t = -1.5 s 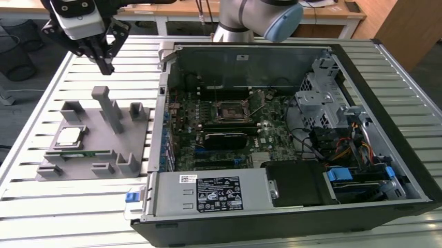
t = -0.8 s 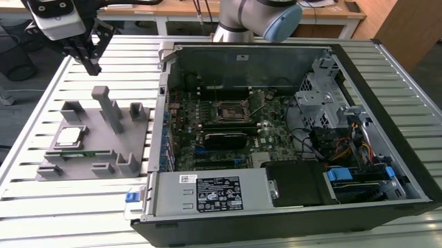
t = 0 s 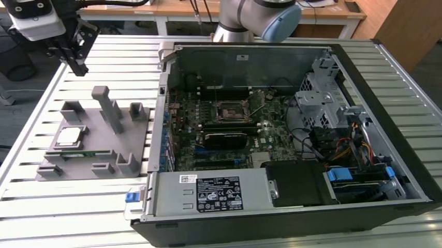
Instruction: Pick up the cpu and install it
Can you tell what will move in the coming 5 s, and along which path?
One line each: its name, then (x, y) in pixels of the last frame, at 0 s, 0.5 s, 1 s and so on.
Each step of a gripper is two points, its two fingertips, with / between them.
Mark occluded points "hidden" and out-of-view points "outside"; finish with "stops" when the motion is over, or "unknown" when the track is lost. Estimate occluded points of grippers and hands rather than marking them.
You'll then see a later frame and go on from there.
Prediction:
gripper: (86, 77)/(86, 77) (78, 78)/(78, 78) (70, 78)/(69, 78) (62, 79)/(61, 79) (55, 79)/(54, 79) (48, 80)/(48, 80) (42, 80)/(41, 80) (39, 82)/(39, 82) (39, 84)/(39, 84) (40, 86)/(40, 86) (40, 90)/(40, 90)

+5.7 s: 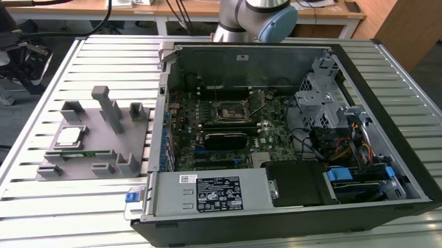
gripper: (43, 95)/(43, 95) (51, 99)/(40, 98) (58, 101)/(37, 101) (64, 104)/(34, 103) (67, 106)/(33, 106) (68, 109)/(36, 109) (70, 112)/(38, 112) (71, 114)/(39, 114) (73, 116)/(41, 116) (75, 119)/(43, 118) (76, 121)/(45, 121)

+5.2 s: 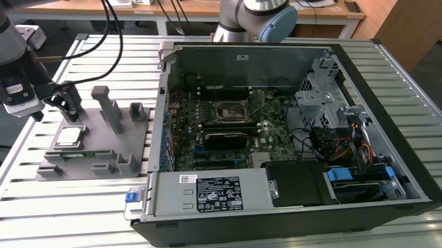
gripper: (77, 122)/(46, 122) (78, 124)/(48, 124) (80, 127)/(50, 127) (82, 129)/(52, 130) (83, 132)/(53, 132) (84, 134)/(54, 134) (85, 136)/(56, 136) (85, 137)/(57, 137) (84, 138)/(59, 138) (84, 138)/(59, 139) (82, 139)/(62, 140)

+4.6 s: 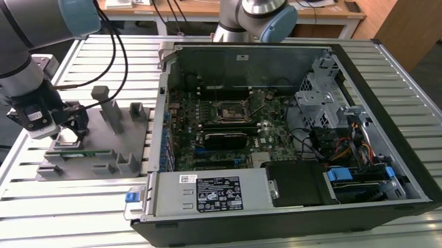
gripper: (84, 139)/(59, 139) (82, 139)/(63, 140) (82, 139)/(63, 139) (81, 138)/(62, 138) (80, 137)/(61, 137) (79, 135)/(59, 136) stops

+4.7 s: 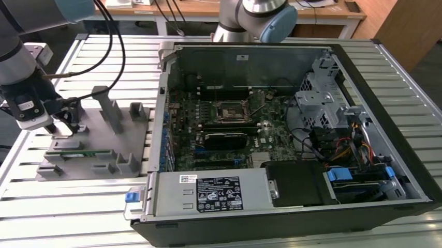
silver square CPU: (64, 129) (63, 128) (63, 128) (62, 127) (62, 127) (61, 126) (60, 124) (59, 123) (58, 122) stops
gripper: (77, 133)/(58, 133) (77, 132)/(58, 132) (77, 132)/(57, 132) (77, 131)/(57, 131) (77, 130)/(57, 130) (76, 129)/(56, 129) (75, 127)/(55, 128) (74, 126)/(54, 126) stops

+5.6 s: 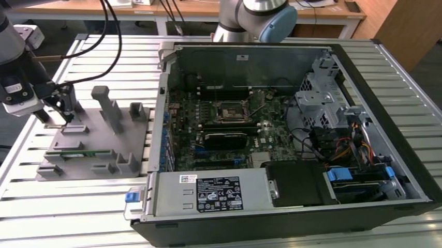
silver square CPU: (56, 119) (55, 118) (54, 117) (53, 116) (52, 115) (51, 114) (51, 113) stops
gripper: (72, 122)/(51, 122) (71, 121)/(50, 121) (70, 120)/(49, 120) (70, 119)/(49, 119) (69, 118)/(48, 118) (68, 117)/(47, 117) (67, 116)/(46, 116) (66, 115)/(45, 115) stops

